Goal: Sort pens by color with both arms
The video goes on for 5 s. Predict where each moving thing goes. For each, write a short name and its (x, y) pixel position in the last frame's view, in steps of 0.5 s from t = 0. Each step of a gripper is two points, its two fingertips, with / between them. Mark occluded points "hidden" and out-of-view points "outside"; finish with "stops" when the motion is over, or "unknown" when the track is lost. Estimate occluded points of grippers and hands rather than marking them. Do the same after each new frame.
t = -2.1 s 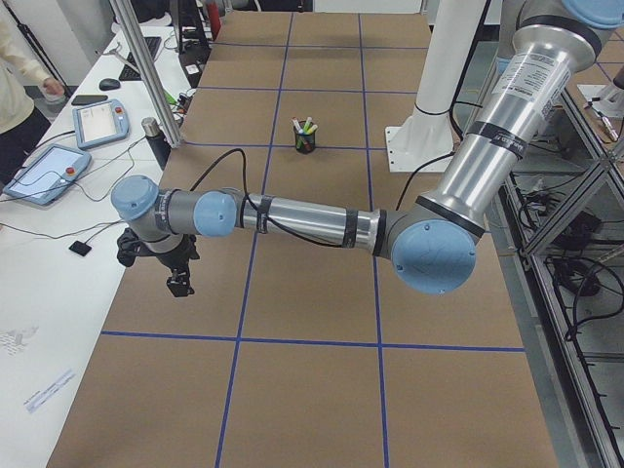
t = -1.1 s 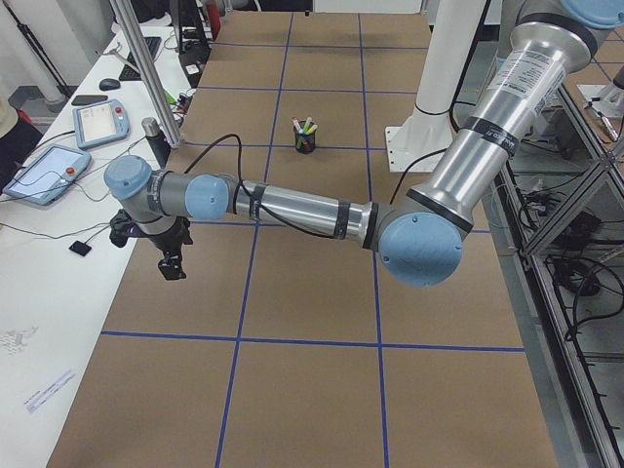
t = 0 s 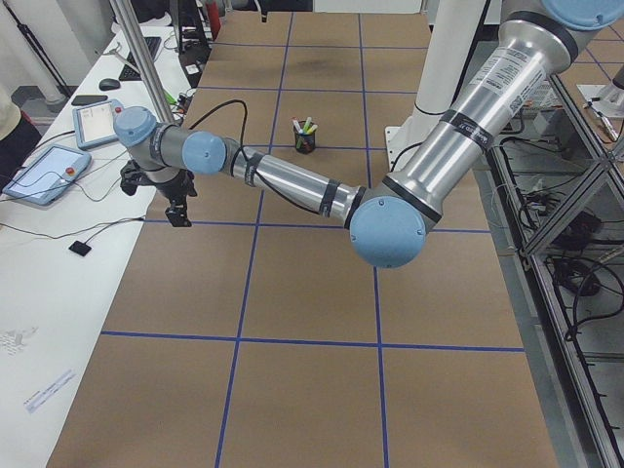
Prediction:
robot's left gripper: (187, 228)/(193, 200) (203, 207)/(207, 180) (205, 211)/(209, 184) (202, 221)/(207, 194) (200, 233)/(205, 206) (199, 234)/(203, 207) (198, 232)/(202, 205) (198, 230)/(203, 203) stops
robot's right gripper: (268, 23)/(270, 14) (243, 47)/(242, 36) (257, 77)/(249, 66) (278, 95)/(265, 84) (285, 114)/(273, 103) (298, 128)/(286, 117) (308, 136)/(296, 127) (308, 138)/(298, 129) (305, 138)/(296, 130) (305, 139)/(296, 132) (302, 138)/(298, 135)

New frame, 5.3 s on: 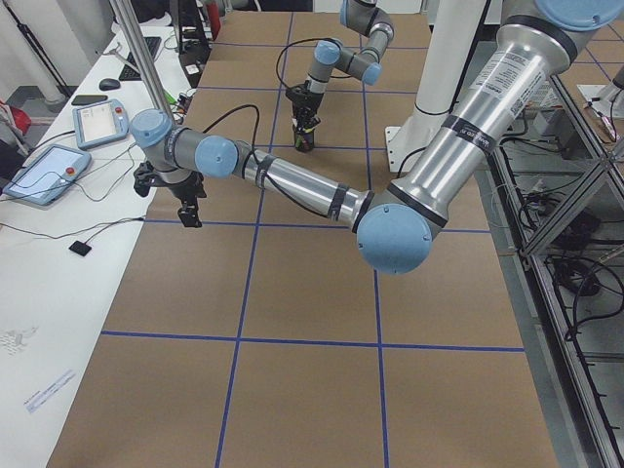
blue pen: (304, 137) (303, 132) (302, 129) hidden hidden hidden hidden hidden hidden (275, 112) (273, 118)
robot's left gripper: (199, 226)/(203, 199) (199, 225)/(203, 198) (197, 216)/(201, 189) (209, 184)/(208, 158) (247, 152)/(240, 131) (276, 135)/(263, 117) (301, 127)/(284, 113) (301, 121)/(283, 111) (307, 124)/(289, 114) stops
robot's right gripper: (300, 136)/(297, 134) (295, 132)/(292, 130) (286, 119)/(283, 116) (272, 99)/(270, 96) (267, 88)/(267, 86) (269, 90)/(270, 88) (271, 100)/(272, 98) (270, 106)/(271, 104) (265, 110)/(265, 108) (263, 111)/(264, 107) (258, 107)/(262, 99)

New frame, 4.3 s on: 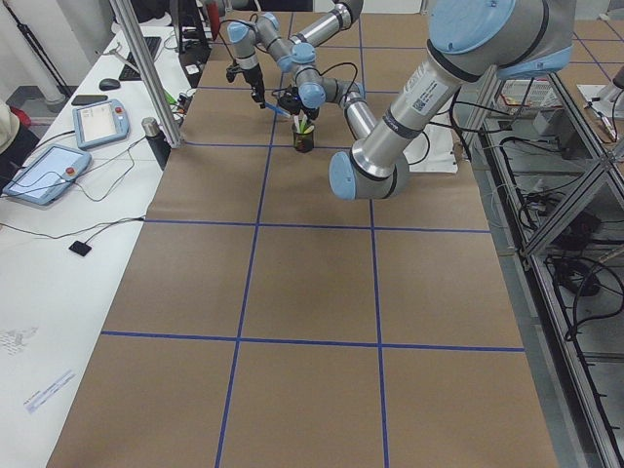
white marker with red cap: (300, 132) (300, 132) (299, 132) (294, 132) (291, 126) (294, 113) (285, 101) (273, 88) (265, 88) (262, 99) (259, 111)
green pen: (302, 132) (303, 133) (301, 134) (293, 136) stops
yellow pen: (305, 136) (305, 136) (302, 136) (294, 137) (289, 137) stops
black mesh pen cup: (304, 137) (304, 137) (301, 137) (293, 137) stops
robot's left gripper: (308, 124)/(292, 115) (306, 122)/(294, 116) (301, 122)/(292, 116) (297, 121)/(292, 118) (296, 120)/(293, 118) (299, 107)/(296, 105) (304, 80)/(301, 78) (288, 72)/(286, 68) (274, 84)/(273, 80) (267, 95)/(267, 91) (273, 110)/(272, 106)
robot's right gripper: (264, 110)/(264, 108) (262, 112)/(265, 104) (251, 89)/(257, 81) (237, 52)/(246, 44) (239, 36)/(251, 28) (243, 31)/(254, 22) (241, 26)/(253, 18) (241, 19)/(252, 11) (245, 17)/(255, 8) (254, 17)/(264, 8) (256, 18)/(265, 9)

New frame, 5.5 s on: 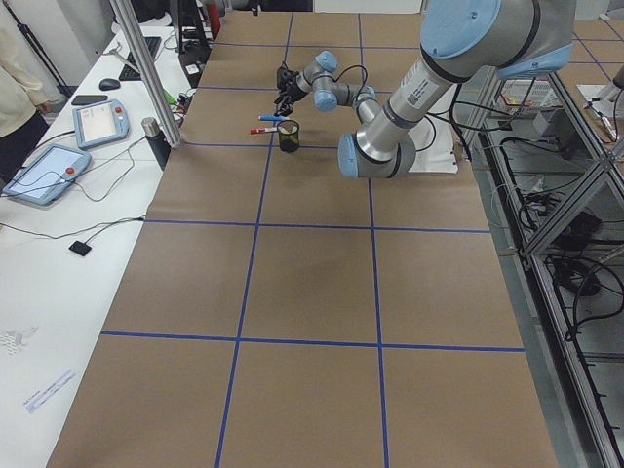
robot's left gripper: (275, 115)/(275, 104) (279, 104)/(281, 86) (279, 114)/(281, 95) (280, 146)/(281, 127) (276, 183)/(275, 164) (265, 214)/(264, 193) (259, 234)/(260, 212) (252, 255)/(255, 230) (249, 282)/(253, 255) (253, 288)/(257, 261) (255, 291)/(260, 264)
robot's right gripper: (256, 18)/(265, 9) (256, 18)/(266, 10) (256, 18)/(266, 10) (258, 20)/(267, 11) (261, 30)/(270, 21) (267, 52)/(271, 42) (281, 83)/(279, 72) (301, 105)/(293, 92) (317, 124)/(306, 109) (313, 128)/(302, 113) (305, 138)/(294, 123)

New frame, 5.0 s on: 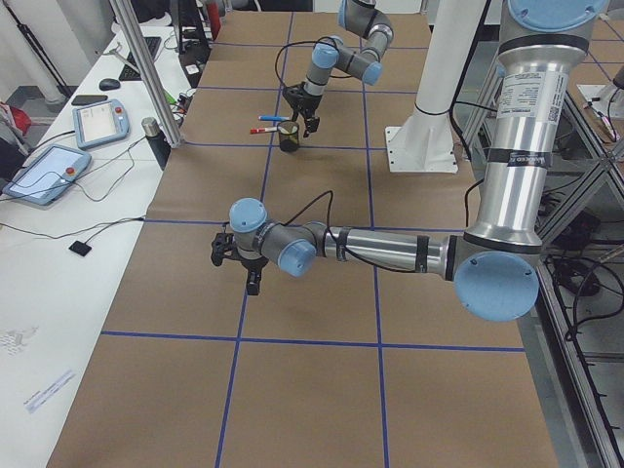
green pen: (289, 137) (289, 137) (289, 137) (289, 137) (289, 137) (289, 137) (289, 136) (289, 136) (289, 134) (289, 133) (283, 120)
robot's left gripper: (255, 291)/(260, 264) (256, 292)/(260, 264) (256, 291)/(260, 264) (259, 291)/(263, 263) (260, 292)/(265, 265) (260, 292)/(265, 264) (260, 292)/(265, 264) (260, 292)/(265, 264) (260, 292)/(265, 264) (261, 290)/(266, 263) (257, 261)/(257, 234)
robot's right gripper: (305, 137)/(294, 122) (302, 139)/(291, 125) (299, 139)/(289, 125) (299, 138)/(290, 126) (298, 138)/(290, 127) (297, 137)/(290, 127) (297, 137)/(290, 127) (295, 135)/(289, 127) (293, 133)/(289, 127) (290, 130)/(288, 127) (288, 126)/(286, 123)

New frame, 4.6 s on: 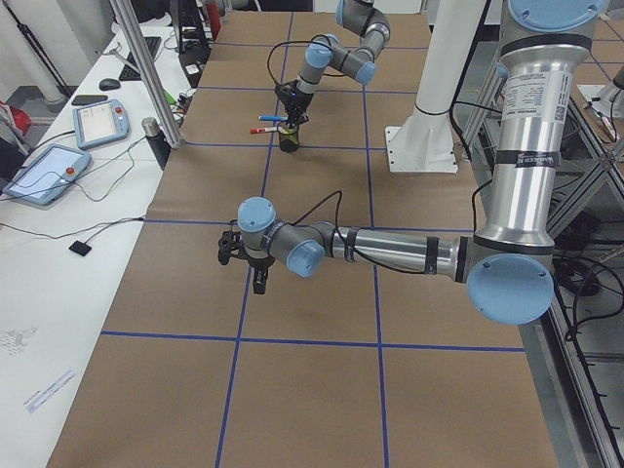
green pen: (289, 133) (282, 118) (275, 104) hidden hidden hidden hidden (258, 76) (259, 78) (258, 84) (257, 90)
yellow pen: (289, 137) hidden hidden hidden hidden (289, 136) (289, 136) (289, 136) (289, 136) (287, 128) (286, 121)
robot's left gripper: (261, 290)/(266, 262) (255, 254)/(255, 227) (252, 183)/(246, 161) (270, 150)/(259, 132) (271, 130)/(258, 115) (275, 122)/(264, 110) (280, 127)/(274, 118) (282, 133)/(279, 126) (284, 134)/(281, 127) (282, 131)/(281, 129) (281, 122)/(280, 120)
robot's right gripper: (290, 130)/(288, 127) (288, 124)/(286, 121) (273, 98)/(271, 95) (247, 57)/(246, 54) (241, 36)/(243, 35) (242, 47)/(244, 45) (246, 64)/(248, 63) (248, 70)/(249, 69) (248, 72)/(249, 71) (244, 73)/(245, 72) (244, 81)/(244, 80)

